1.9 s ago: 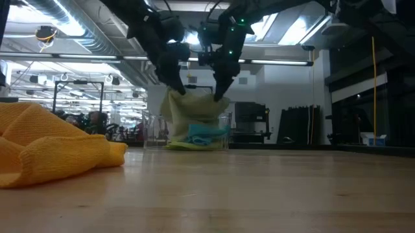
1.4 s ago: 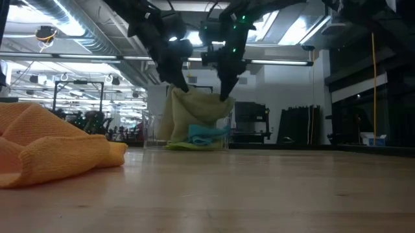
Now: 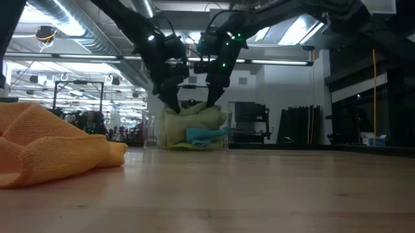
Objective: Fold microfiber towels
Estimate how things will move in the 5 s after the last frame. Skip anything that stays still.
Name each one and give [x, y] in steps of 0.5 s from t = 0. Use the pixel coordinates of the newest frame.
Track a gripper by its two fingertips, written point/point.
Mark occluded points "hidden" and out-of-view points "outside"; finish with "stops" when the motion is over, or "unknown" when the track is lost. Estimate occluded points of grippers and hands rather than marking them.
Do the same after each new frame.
robot's left gripper: [178, 113]/[178, 113] [178, 122]/[179, 123] [171, 116]/[174, 118] [158, 96]/[161, 96] [104, 99]/[104, 97] [77, 100]/[74, 93] [147, 32]/[142, 21] [150, 27]/[145, 15] [150, 27]/[145, 15] [148, 31]/[143, 19] [147, 33]/[142, 22]
robot's right gripper: [207, 108]/[207, 108] [208, 117]/[209, 117] [217, 104]/[218, 103] [245, 79]/[247, 80] [239, 67]/[241, 69] [287, 73]/[287, 75] [260, 49]/[257, 55] [230, 12]/[229, 22] [228, 21]/[227, 32] [197, 39]/[192, 56] [130, 98]/[125, 99]

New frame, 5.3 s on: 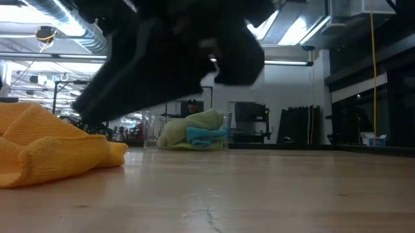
orange towel: [47, 146] [46, 146] [45, 145] [56, 141] [113, 123] [170, 105] [204, 91] [204, 84] [203, 76] [208, 73] [224, 79]
robot's left gripper: [146, 34]/[141, 24] [146, 34]/[141, 24] [146, 34]/[141, 24] [146, 34]/[141, 24] [146, 34]/[141, 23] [148, 32]/[143, 21] [147, 32]/[142, 21] [154, 24]/[150, 12] [176, 48]/[176, 41] [180, 75]/[181, 71] [191, 94]/[193, 89]
robot's right gripper: [88, 112]/[77, 104] [82, 121]/[73, 113] [84, 171]/[76, 155] [102, 166]/[99, 161] [156, 103]/[156, 103] [220, 43]/[220, 42] [255, 34]/[255, 34] outside outside outside outside

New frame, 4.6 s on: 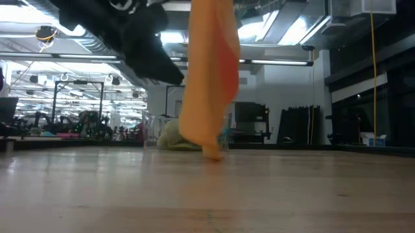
orange towel: [211, 71] [227, 82] [226, 80] [225, 78] [224, 77] [224, 76] [224, 76] [224, 72] stops
robot's left gripper: [180, 83]/[182, 79] [193, 99]/[195, 93] [199, 104]/[201, 98] [197, 119]/[200, 114] [198, 118]/[199, 112] [195, 122]/[197, 117] [194, 127]/[195, 124] [194, 120]/[194, 120] [191, 124]/[193, 120] [193, 126]/[197, 121] [199, 127]/[202, 122]

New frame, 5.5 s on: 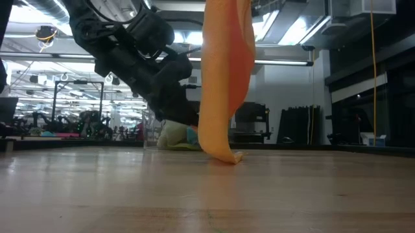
orange towel: [225, 70] [231, 82] [212, 69] [200, 79] [198, 107] [199, 131] [206, 132] [212, 132] [219, 135] [224, 145] [223, 153]
robot's left gripper: [202, 126]/[202, 125] [178, 92]/[178, 92] [149, 25]/[149, 25] [131, 23]/[131, 23] [116, 31]/[116, 31] [61, 67]/[61, 67] [65, 58]/[65, 58] [116, 76]/[116, 76] [126, 93]/[126, 93] [126, 127]/[126, 127] [124, 127]/[125, 129]
robot's right gripper: outside outside outside outside [280, 51]/[280, 51] [313, 92]/[313, 92] [313, 87]/[312, 87] [315, 99]/[315, 99] [322, 119]/[323, 119] [315, 126]/[315, 126] [325, 138]/[329, 131]

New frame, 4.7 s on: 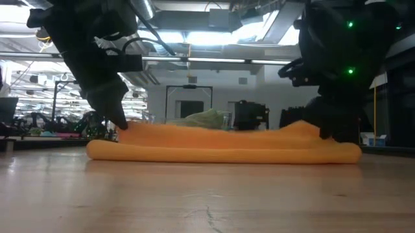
orange towel: [224, 146] [223, 153] [223, 153] [223, 153] [223, 153] [223, 153] [215, 152] [209, 151] stops
robot's left gripper: [125, 128]/[125, 128] [123, 127]/[125, 130] [122, 77]/[123, 76] [126, 63]/[130, 61] stops
robot's right gripper: [323, 138]/[325, 135] [319, 125]/[323, 117] [246, 94]/[250, 93] [206, 65]/[211, 67] [201, 75]/[208, 78] [272, 140]/[278, 140] [294, 163]/[298, 158] [264, 131]/[267, 126] [183, 78]/[186, 84] [159, 117]/[162, 117] [140, 147]/[147, 136]

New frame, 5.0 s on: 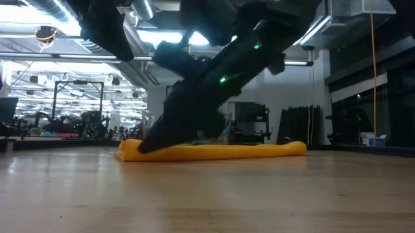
orange towel: [209, 151] [209, 151] [200, 156] [241, 154] [295, 159] [290, 155] [279, 153] [267, 151] [270, 138] [273, 124] [276, 111]
robot's left gripper: [129, 61]/[132, 59] [129, 61]/[132, 59] [129, 61]/[132, 59] [129, 61]/[132, 59] [161, 65]/[154, 59] [208, 131]/[201, 136] [218, 130]/[205, 132] [224, 161]/[217, 171] [225, 157]/[225, 158] [233, 74]/[233, 74] [242, 75]/[242, 75]
robot's right gripper: [140, 147]/[147, 136] [132, 163]/[146, 149] [153, 187]/[154, 185] [292, 173]/[291, 172] [367, 174]/[366, 173] [349, 166]/[348, 165] [324, 156]/[323, 156] [314, 154]/[313, 154] [303, 148]/[302, 147] [300, 93]/[300, 92] [293, 74]/[293, 74]

